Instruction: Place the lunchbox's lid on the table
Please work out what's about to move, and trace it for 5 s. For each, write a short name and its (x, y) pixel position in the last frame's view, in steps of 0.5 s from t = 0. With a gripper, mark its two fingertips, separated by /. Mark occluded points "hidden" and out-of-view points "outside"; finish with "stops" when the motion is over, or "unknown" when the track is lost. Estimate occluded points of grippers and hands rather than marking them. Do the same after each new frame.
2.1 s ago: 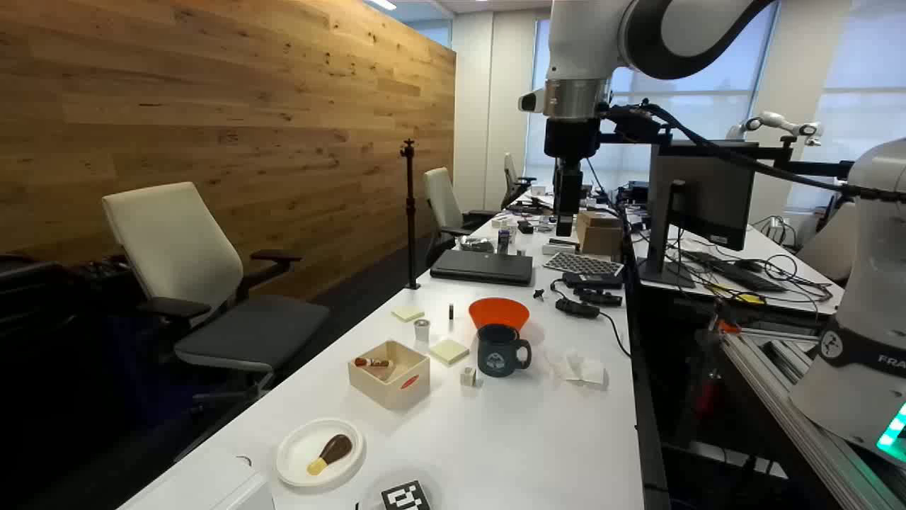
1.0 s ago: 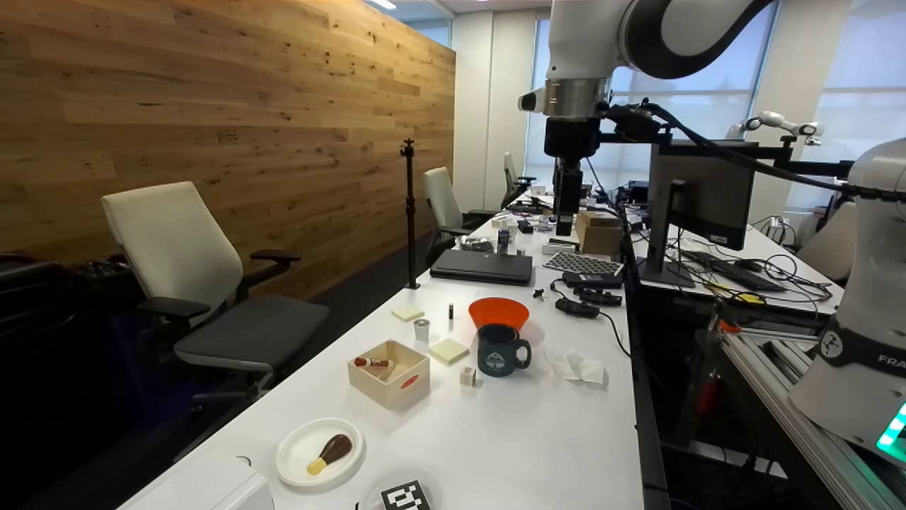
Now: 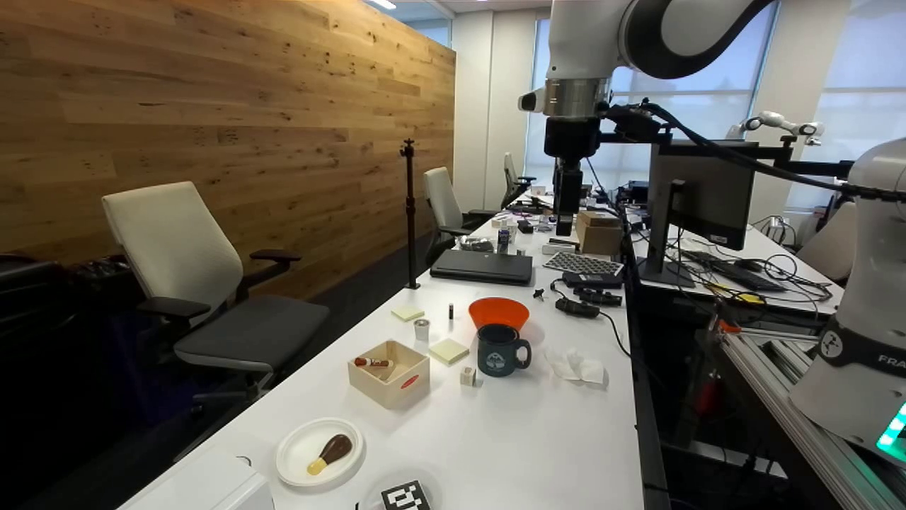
gripper: (558, 214)/(561, 234) (542, 209)/(544, 229) (478, 204)/(479, 224) (422, 233)/(428, 257) (405, 266)/(415, 294) (414, 340)/(432, 377) (447, 419)/(472, 463) (439, 452)/(467, 503) (433, 457)/(461, 509) (437, 457)/(462, 509) (436, 466)/outside

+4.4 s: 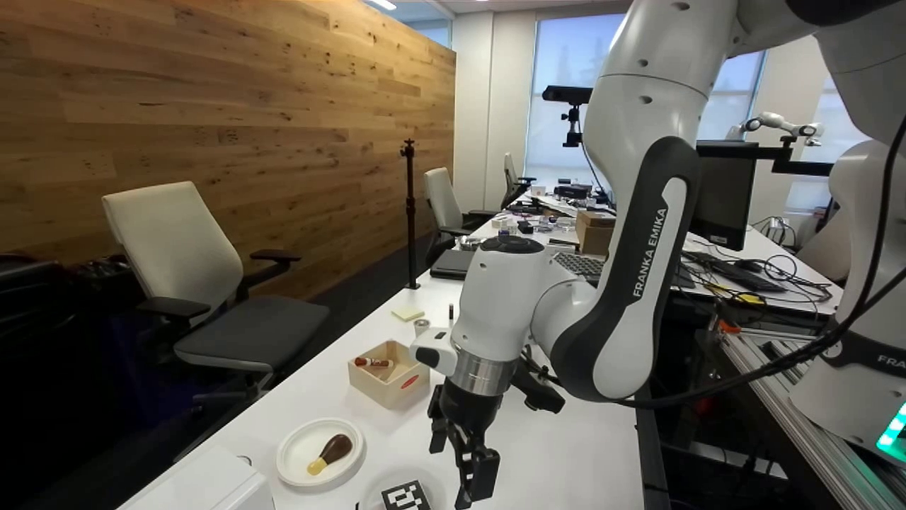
gripper: (436, 454)/(461, 506) (438, 466)/outside (425, 460)/outside (422, 461)/outside (331, 388)/(343, 442) (327, 377)/(337, 427) (355, 402)/(376, 451) (394, 443)/(426, 492) (413, 483)/outside (428, 496)/outside (423, 491)/outside

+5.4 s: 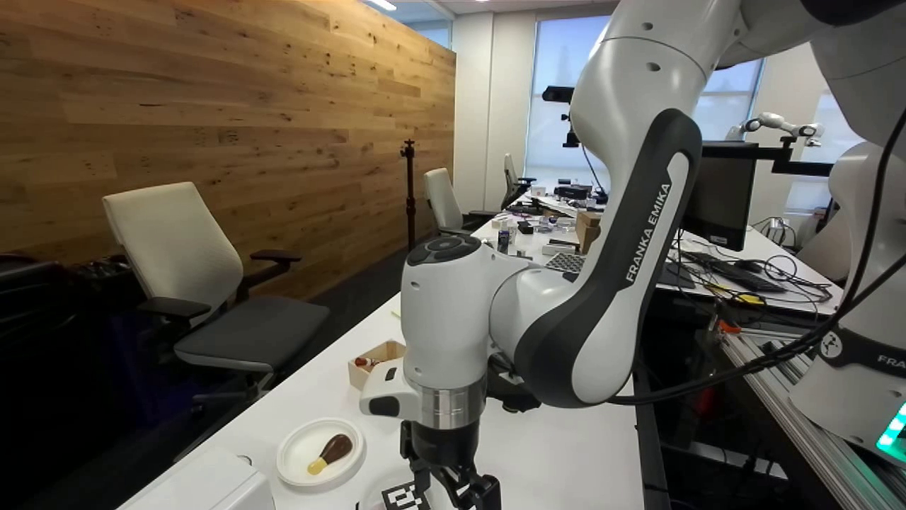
gripper: (423, 491)/outside (410, 502)/outside outside outside outside (376, 506)/outside (380, 479)/outside (391, 499)/outside outside outside outside

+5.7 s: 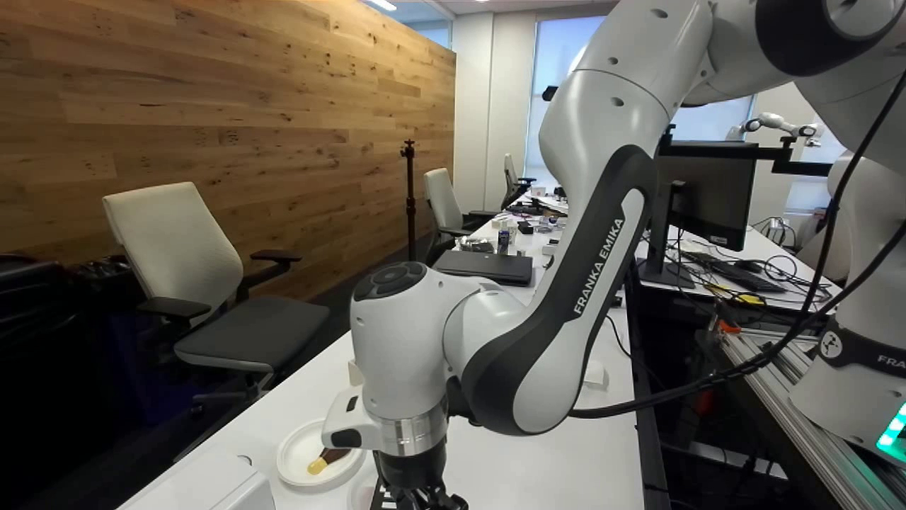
clear lid with black-and-white marker: (391, 499) (393, 501) (392, 504) (376, 495) (352, 476) (328, 458) (345, 443) (382, 429) (411, 425) (417, 447) (422, 463)
round clear lunchbox with toy food: (391, 506) (392, 506) (390, 507) (385, 506) (378, 505) (372, 503) stops
gripper: outside outside outside outside outside (346, 477)/(349, 480) (373, 465)/(375, 468) (408, 422)/(409, 425) (420, 448)/(421, 450) (430, 476)/(432, 481) (410, 433)/(421, 459)

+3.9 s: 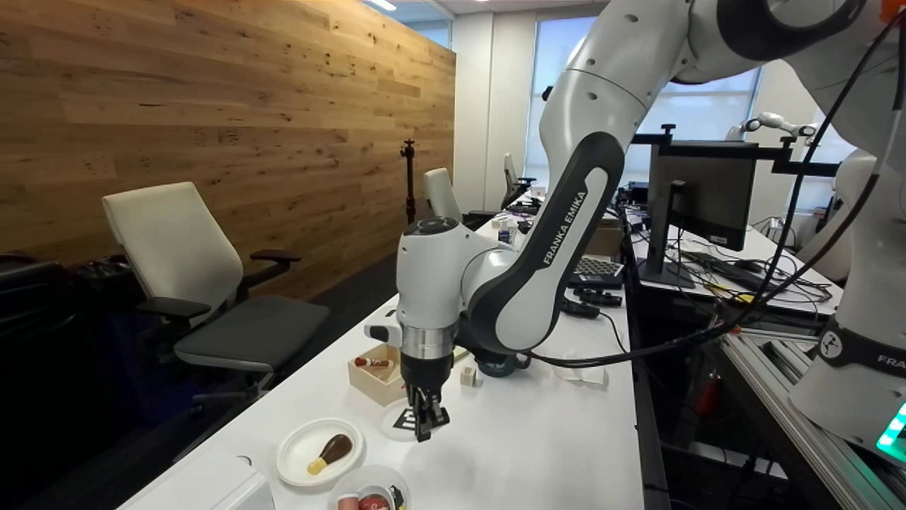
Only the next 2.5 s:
clear lid with black-and-white marker: (409, 419) (415, 441) (422, 463) stops
gripper: (421, 436)/(422, 438) (426, 473)/(428, 476) (418, 454)/(427, 474) (425, 375)/(437, 409) (450, 298)/(447, 316) (458, 222)/(455, 237)

